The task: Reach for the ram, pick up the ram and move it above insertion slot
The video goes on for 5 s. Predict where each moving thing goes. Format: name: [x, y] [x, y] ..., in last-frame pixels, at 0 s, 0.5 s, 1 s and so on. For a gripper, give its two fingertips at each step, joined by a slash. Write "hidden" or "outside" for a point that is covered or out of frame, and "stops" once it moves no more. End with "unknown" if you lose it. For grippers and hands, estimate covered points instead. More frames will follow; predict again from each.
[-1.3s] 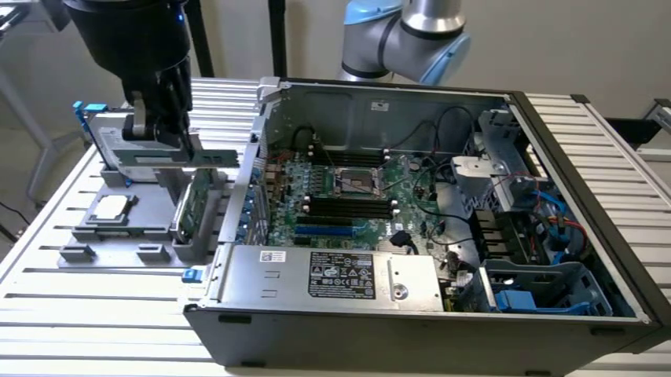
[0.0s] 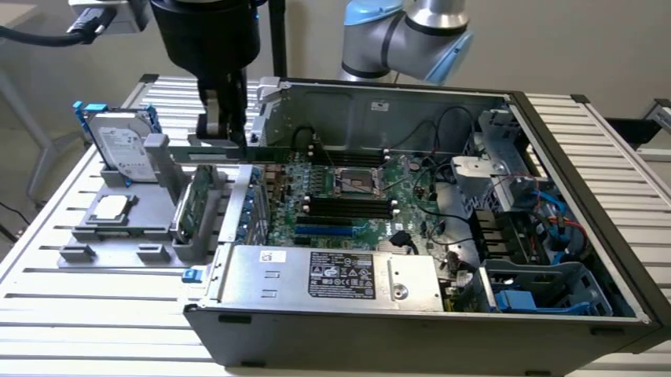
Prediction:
green RAM stick: [229, 156] [250, 155] [271, 155] [291, 154] [309, 152] [319, 145] [328, 137] [334, 129] [339, 120] [343, 113] [347, 111]
gripper: [243, 154]/[243, 156] [263, 154]/[263, 156] [284, 155]/[284, 157] [304, 155]/[304, 157] [323, 154]/[324, 156] [335, 148]/[336, 150] [342, 140]/[343, 142] [348, 131]/[348, 133] [352, 123]/[353, 124] [356, 115]/[356, 116] [359, 109]/[359, 111]

